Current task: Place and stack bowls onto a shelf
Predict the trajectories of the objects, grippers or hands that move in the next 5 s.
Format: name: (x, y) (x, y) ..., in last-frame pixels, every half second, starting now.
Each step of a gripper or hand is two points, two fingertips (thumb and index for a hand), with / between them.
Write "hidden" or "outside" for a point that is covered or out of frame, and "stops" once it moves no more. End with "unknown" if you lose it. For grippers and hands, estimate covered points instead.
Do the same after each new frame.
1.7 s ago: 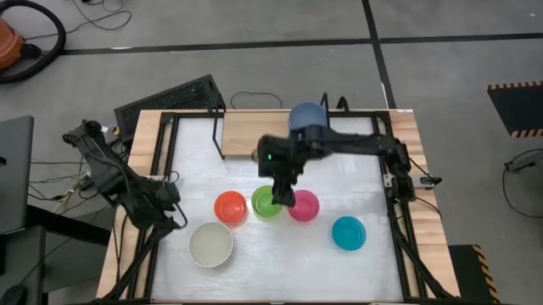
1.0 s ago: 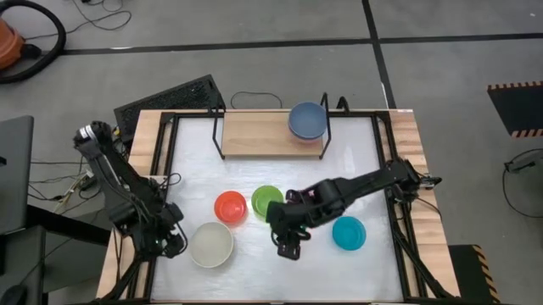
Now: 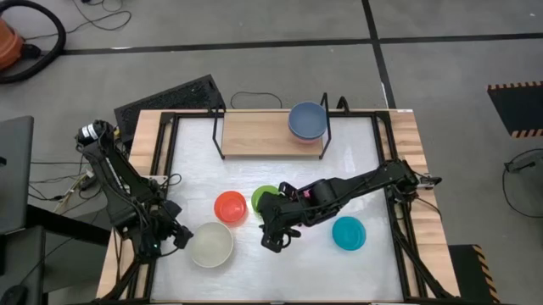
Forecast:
white bowl: (211, 245) (211, 245) (210, 246) (211, 240) (221, 225) (227, 206) (232, 187) (238, 168) (245, 154) (252, 140) (277, 118)
robot's left gripper: (183, 229)/(193, 235) (185, 230)/(197, 237) (188, 242)/(198, 249) (200, 239)/(200, 239) (209, 210)/(209, 210) (218, 172)/(218, 172) (222, 159)/(222, 159) (222, 156)/(222, 157) (219, 155)/(229, 167) (192, 138)/(202, 155) (153, 98)/(171, 111)
robot's right gripper: (261, 227)/(266, 213) (262, 232)/(268, 219) (262, 233)/(268, 219) (257, 209)/(266, 198) (252, 202)/(262, 191) (251, 184)/(262, 173) (254, 177)/(266, 166) (262, 161)/(263, 160) (261, 155)/(262, 154) (268, 125)/(269, 124) (298, 75)/(298, 75)

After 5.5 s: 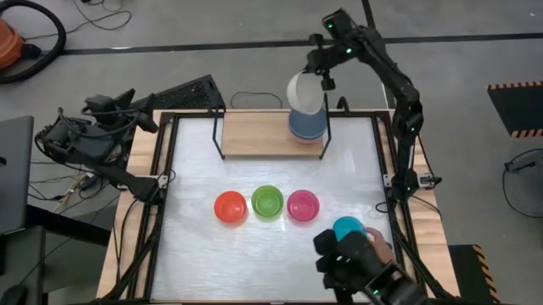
white bowl: (305, 93) (308, 102) (306, 106) (309, 106) (311, 109) (311, 111) stops
operator's hand: (350, 252)/(366, 229) (350, 261)/(362, 239) (348, 261)/(360, 239) (350, 261)/(361, 239) (350, 264)/(362, 242) (350, 266)/(363, 244) (348, 271)/(368, 250) (346, 273)/(364, 252) (346, 274)/(367, 254) (343, 280)/(367, 268) outside
robot's left gripper: (136, 88)/(154, 93) (129, 85)/(149, 88) (124, 83)/(144, 84) (122, 83)/(143, 84) (122, 83)/(143, 84) (122, 83)/(143, 84) (123, 83)/(144, 84) (122, 83)/(143, 84) (131, 86)/(151, 88) (157, 102)/(171, 105) (169, 107)/(178, 117)
robot's right gripper: (302, 73)/(301, 72) (303, 83)/(303, 83) (302, 89)/(301, 88) (304, 89)/(304, 88) (307, 93)/(307, 92) (305, 94)/(305, 94) (307, 102)/(307, 101) (307, 99)/(306, 94) (299, 88)/(298, 78) (299, 74)/(296, 64) (313, 85)/(308, 74)

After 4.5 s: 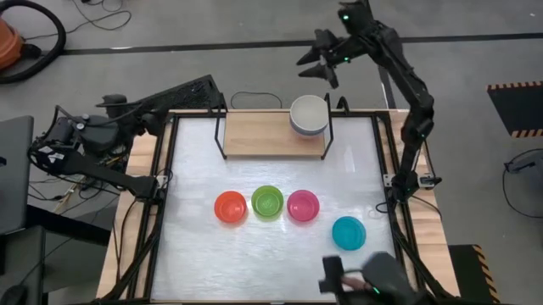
orange bowl: (230, 207) (230, 207) (230, 207) (230, 207) (230, 207) (230, 207) (230, 207) (229, 207) (231, 204) (233, 184) (235, 158)
robot's left gripper: (157, 102)/(171, 105) (169, 107)/(178, 117) (198, 142)/(203, 157) (204, 152)/(205, 168) (208, 157)/(213, 172) (209, 179)/(216, 193) (216, 186)/(225, 197) (214, 188)/(222, 200) (220, 195)/(221, 197) (224, 178)/(224, 178) (225, 144)/(225, 144)
robot's right gripper: (299, 74)/(296, 64) (313, 85)/(308, 74) (320, 136)/(314, 125) (374, 140)/(369, 125) (352, 151)/(350, 136) (346, 146)/(347, 134) (333, 150)/(335, 139) (333, 150)/(335, 140) (331, 148)/(333, 138) (307, 152)/(312, 143) (279, 145)/(283, 134)

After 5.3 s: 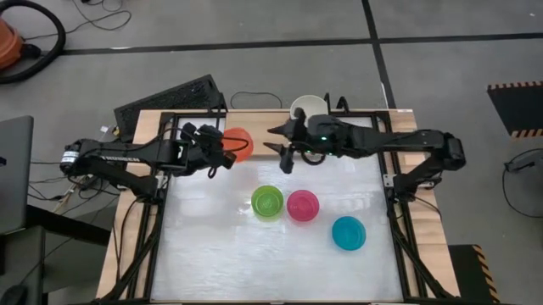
orange bowl: (236, 145) (239, 141) (242, 138) (248, 137) (251, 139) (253, 138) (255, 134) (251, 128) (243, 122) (244, 126) (244, 127)
robot's left gripper: (223, 134)/(223, 134) (225, 128)/(225, 128) (230, 127)/(230, 127) (236, 125)/(236, 125) (239, 128)/(242, 131) (235, 123)/(244, 134) (215, 113)/(227, 125) (190, 111)/(202, 120) (184, 115)/(197, 123) stops
robot's right gripper: (264, 143)/(268, 131) (249, 143)/(254, 131) (250, 136)/(256, 125) (256, 127)/(256, 127) (258, 125)/(258, 125) (260, 124)/(260, 123) (261, 120)/(261, 119) (260, 117)/(260, 117) (251, 113)/(252, 113) (252, 119)/(252, 119) (253, 116)/(255, 114)

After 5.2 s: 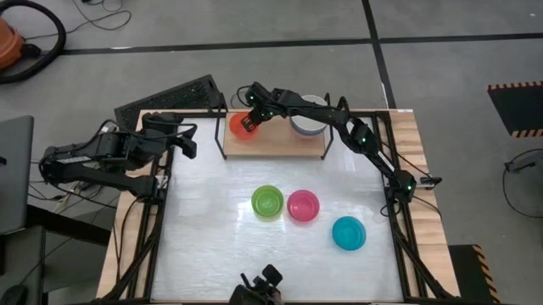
robot's left gripper: (184, 119)/(196, 126) (187, 121)/(198, 129) (191, 126)/(202, 136) stops
robot's right gripper: (251, 117)/(255, 114) (253, 96)/(260, 90) (308, 125)/(313, 116) (344, 154)/(349, 143) (336, 170)/(342, 163) (318, 183)/(323, 175) (312, 183)/(317, 175) stops

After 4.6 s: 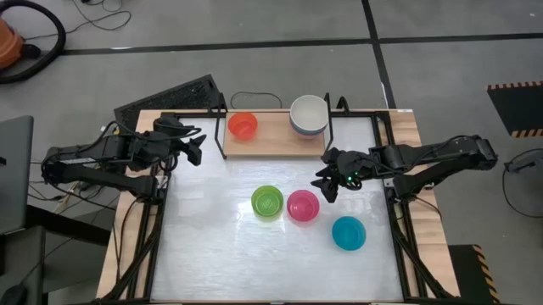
magenta bowl: (303, 206) (303, 206) (303, 206) (303, 206) (303, 206) (303, 206) (303, 206) (306, 205) (309, 200) (296, 172) (271, 128)
robot's left gripper: (195, 127)/(206, 135) (195, 127)/(206, 135) (195, 127)/(205, 135) (195, 127)/(205, 134) (196, 125)/(205, 133) (191, 125)/(201, 136) (190, 129)/(200, 141) (187, 128)/(198, 139) (187, 128)/(198, 139) (184, 133)/(195, 144) (181, 135)/(192, 148)
robot's right gripper: (311, 184)/(315, 176) (311, 184)/(315, 176) (311, 184)/(315, 175) (311, 183)/(315, 175) (305, 180)/(309, 171) (301, 185)/(306, 173) (308, 195)/(313, 183) (309, 199)/(314, 188) (314, 194)/(315, 194) (303, 169)/(303, 169) (272, 112)/(272, 112)

